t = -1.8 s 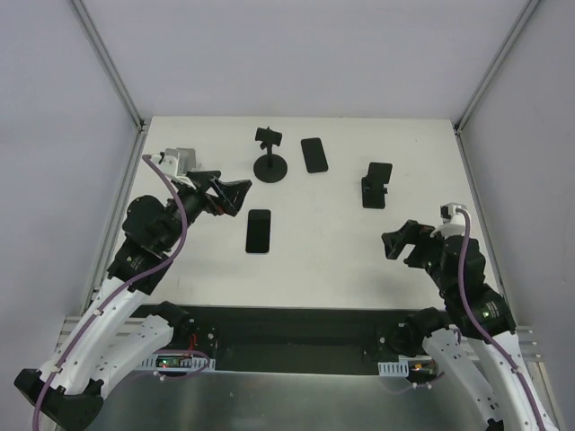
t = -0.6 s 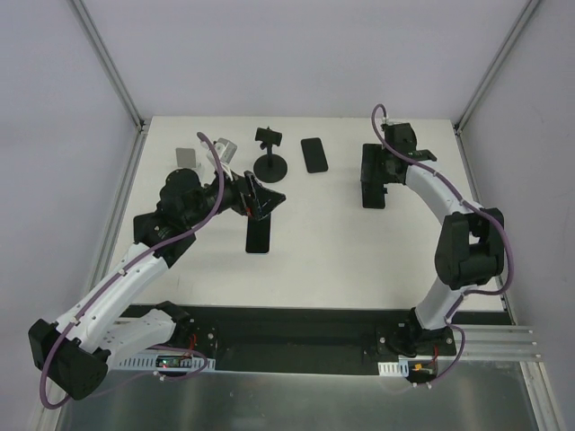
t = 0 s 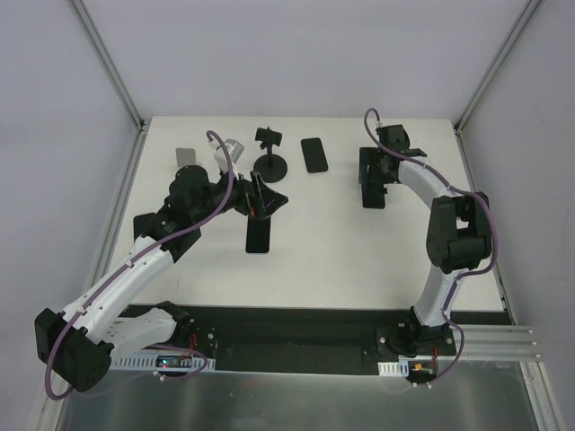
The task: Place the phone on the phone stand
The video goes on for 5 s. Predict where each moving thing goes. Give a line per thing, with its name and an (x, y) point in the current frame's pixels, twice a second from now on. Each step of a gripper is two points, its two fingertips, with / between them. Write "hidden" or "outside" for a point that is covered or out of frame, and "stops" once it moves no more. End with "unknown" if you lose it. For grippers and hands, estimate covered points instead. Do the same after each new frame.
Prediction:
black folding phone stand: (376, 185) (378, 186) (385, 208) (388, 223) (384, 244) (381, 259) stops
robot's left gripper: (265, 187)/(287, 197) (265, 188)/(288, 197) (265, 188)/(288, 197) (265, 188)/(288, 197) (266, 188)/(288, 197) (260, 183)/(285, 190) (252, 192)/(279, 200) (247, 200)/(276, 206) (243, 212)/(273, 217) (243, 225)/(272, 228) (245, 228)/(272, 230)
robot's right gripper: (365, 180)/(393, 180) (368, 173)/(389, 174) (380, 203)/(402, 206) (381, 208)/(403, 210) (373, 232)/(396, 235) (374, 243)/(397, 248) (370, 247)/(393, 250) (370, 248)/(394, 249) (369, 248)/(401, 249) (375, 240)/(408, 242) (366, 244)/(400, 245)

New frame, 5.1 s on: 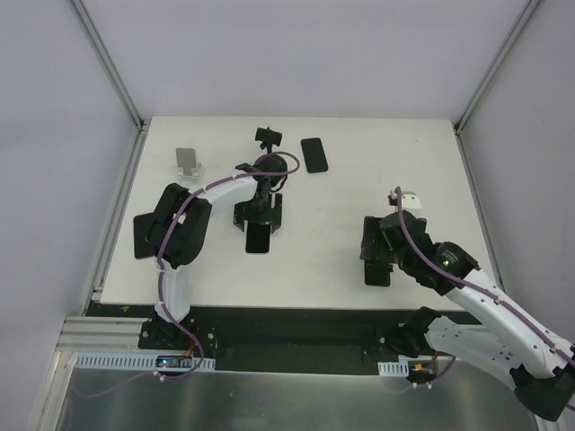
black phone with light rim: (258, 231) (259, 231) (260, 231) (265, 230) (275, 227) (285, 228) (294, 232) (318, 235) (327, 239) (317, 228) (309, 222)
robot's left gripper: (245, 229)/(272, 231) (251, 231)/(272, 231) (252, 230)/(272, 231) (258, 226)/(278, 226) (269, 222)/(288, 223) (278, 223)/(296, 225) (281, 224)/(298, 226) (308, 223)/(319, 228) (326, 248)/(326, 249) (316, 235)/(317, 236) (308, 230)/(308, 231)
robot's right gripper: (364, 243)/(397, 244) (357, 243)/(391, 243) (343, 243)/(377, 240) (314, 226)/(341, 227) (302, 210)/(322, 217) (293, 205)/(303, 210) (294, 208)/(295, 209) (329, 221)/(330, 221) (337, 219)/(337, 219) (326, 218)/(345, 215) (307, 209)/(337, 211)

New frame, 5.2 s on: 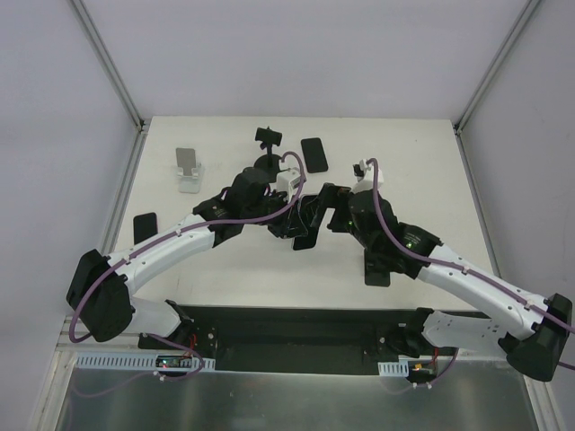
black phone with light rim: (308, 222) (307, 223) (305, 224) (306, 227) (314, 233) (321, 237) (321, 244) (322, 249) (328, 238) (322, 230) (306, 216)
robot's left gripper: (307, 231)/(308, 231) (307, 231)/(308, 232) (304, 232)/(305, 233) (305, 236)/(306, 237) (313, 240)/(313, 241) (319, 246)/(320, 247) (320, 254)/(320, 255) (323, 254)/(322, 260) (326, 252)/(326, 253) (315, 234)/(316, 235) (303, 228)/(303, 229)
robot's right gripper: (307, 205)/(337, 208) (300, 204)/(328, 205) (296, 205)/(322, 206) (297, 208)/(323, 209) (303, 212)/(328, 211) (322, 228)/(342, 218) (319, 229)/(324, 225) (325, 231)/(325, 230) (340, 219)/(341, 218) (344, 211)/(361, 206) (309, 203)/(337, 206)

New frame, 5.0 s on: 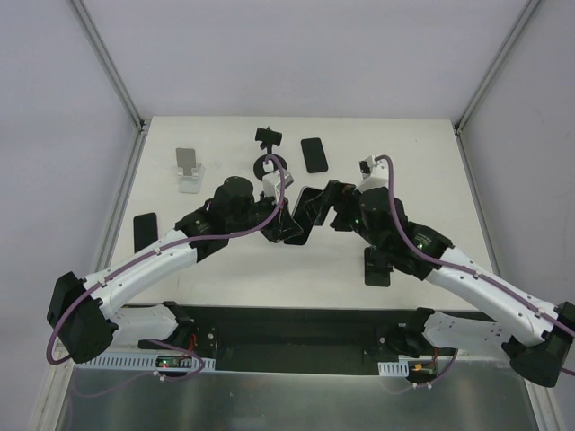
black phone with light rim: (305, 215) (303, 218) (303, 217) (303, 218) (303, 219) (343, 234) (389, 250) (386, 248) stops
robot's left gripper: (302, 228)/(303, 229) (301, 231)/(302, 232) (301, 230)/(301, 231) (301, 231)/(302, 231) (299, 229)/(304, 233) (288, 203)/(311, 216) (273, 167)/(302, 179) (268, 178)/(297, 192) (267, 175)/(296, 190) (269, 177)/(297, 191) (270, 179)/(299, 193)
robot's right gripper: (306, 203)/(335, 206) (298, 199)/(327, 204) (297, 197)/(325, 203) (295, 196)/(321, 202) (297, 198)/(319, 202) (358, 212)/(384, 214) (383, 233)/(409, 236) (377, 230)/(403, 231) (375, 231)/(401, 230) (374, 225)/(401, 224) (376, 230)/(403, 230)

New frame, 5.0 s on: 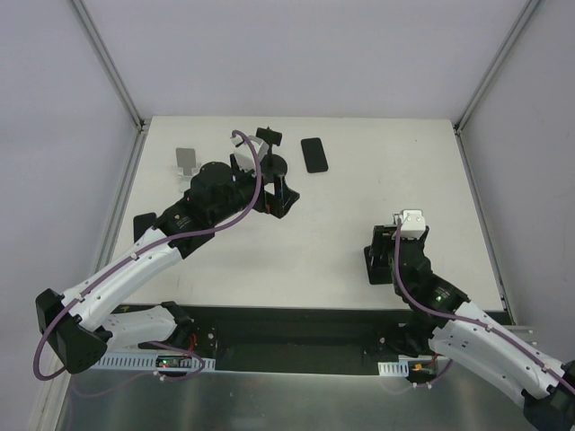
black round-base phone stand: (270, 157) (270, 157) (270, 157) (270, 157) (270, 157) (267, 166) (260, 186) (253, 207) (253, 214) stops
robot's left gripper: (270, 179)/(299, 193) (270, 179)/(299, 193) (270, 179)/(299, 193) (262, 174)/(292, 186) (240, 147)/(259, 143) (252, 134)/(264, 135) (258, 139)/(260, 139) (240, 183)/(242, 183) (226, 186)/(251, 185) stops
robot's right gripper: (376, 230)/(403, 230) (378, 228)/(404, 232) (374, 228)/(405, 233) (374, 226)/(409, 229) (368, 233)/(403, 232) (377, 235)/(411, 233) (377, 236)/(411, 234) (348, 216)/(383, 210) (307, 153)/(336, 149) (303, 161)/(328, 157) (305, 162)/(330, 160)

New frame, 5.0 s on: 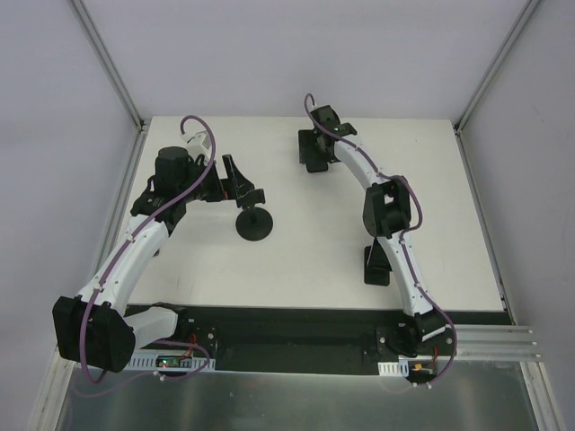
plain black phone: (314, 154) (314, 154) (314, 176) (315, 211) (314, 229) (305, 228) (288, 229) (288, 229) (288, 229) (294, 231) (312, 241)
robot's right gripper: (305, 162)/(330, 161) (307, 165)/(327, 164) (307, 170)/(326, 169) (309, 221)/(329, 216) (304, 240)/(330, 232) (305, 235)/(316, 230) (315, 234)/(316, 234) (274, 233)/(301, 223) (276, 241)/(303, 232) (287, 242)/(308, 236) (300, 250)/(327, 242)

